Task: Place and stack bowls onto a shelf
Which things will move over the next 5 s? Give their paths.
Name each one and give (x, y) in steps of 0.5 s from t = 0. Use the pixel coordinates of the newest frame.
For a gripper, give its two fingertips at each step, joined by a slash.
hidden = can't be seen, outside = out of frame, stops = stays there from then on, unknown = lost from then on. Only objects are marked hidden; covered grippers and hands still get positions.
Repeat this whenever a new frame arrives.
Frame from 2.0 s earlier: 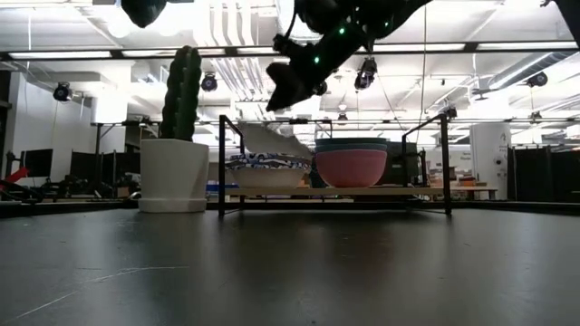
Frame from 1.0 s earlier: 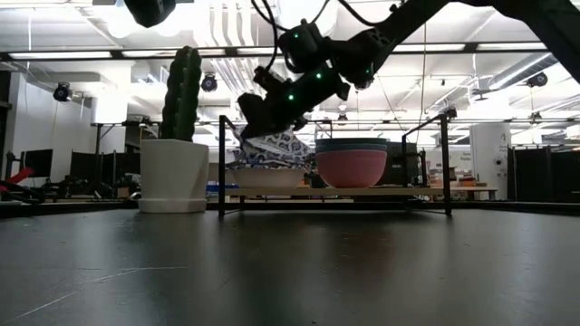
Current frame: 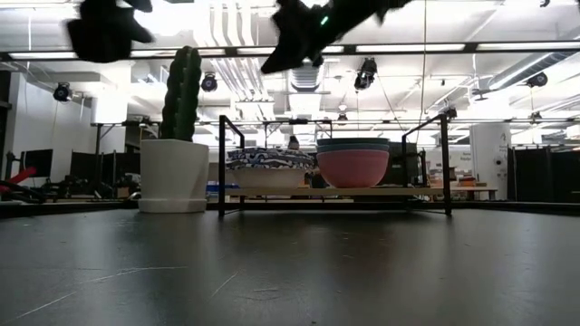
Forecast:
red bowl: hidden hidden hidden hidden (147, 27) (269, 4) (325, 18) (343, 56) (350, 110) (351, 122) (352, 126)
left gripper: (153, 40)/(152, 10) outside outside outside outside outside (330, 12)/(326, 6) (341, 53)/(337, 49) (350, 107)/(347, 103) (350, 108)/(347, 105) (335, 92)/(331, 92)
right gripper: (261, 72)/(264, 69) (319, 30)/(319, 24) outside outside outside outside outside outside outside outside outside

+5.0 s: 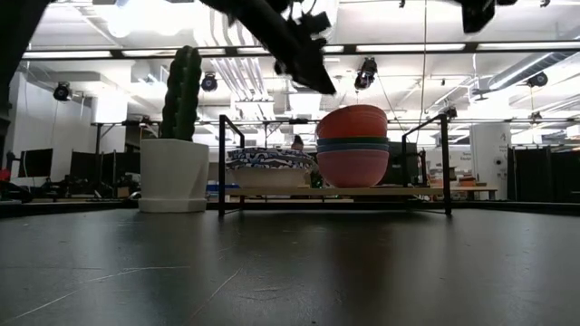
red bowl: (352, 126) (352, 126) (352, 131) (352, 140) (352, 144) stops
left gripper: (335, 92)/(331, 92) (294, 18)/(288, 22) (269, 7)/(267, 1) (252, 20)/(255, 9) (214, 33)/(215, 26) (172, 48)/(167, 35) (143, 54)/(134, 38) (140, 66)/(131, 51) (144, 85)/(138, 72) (148, 85)/(143, 74) (149, 92)/(146, 81)
right gripper: outside (376, 55)/(378, 51) (364, 106)/(366, 103) (367, 112)/(370, 109) (381, 95)/(383, 92) (403, 86)/(405, 82) (426, 87)/(427, 83) (444, 78)/(445, 73) (451, 77)/(453, 72) (454, 81)/(455, 75) (453, 83)/(455, 77)

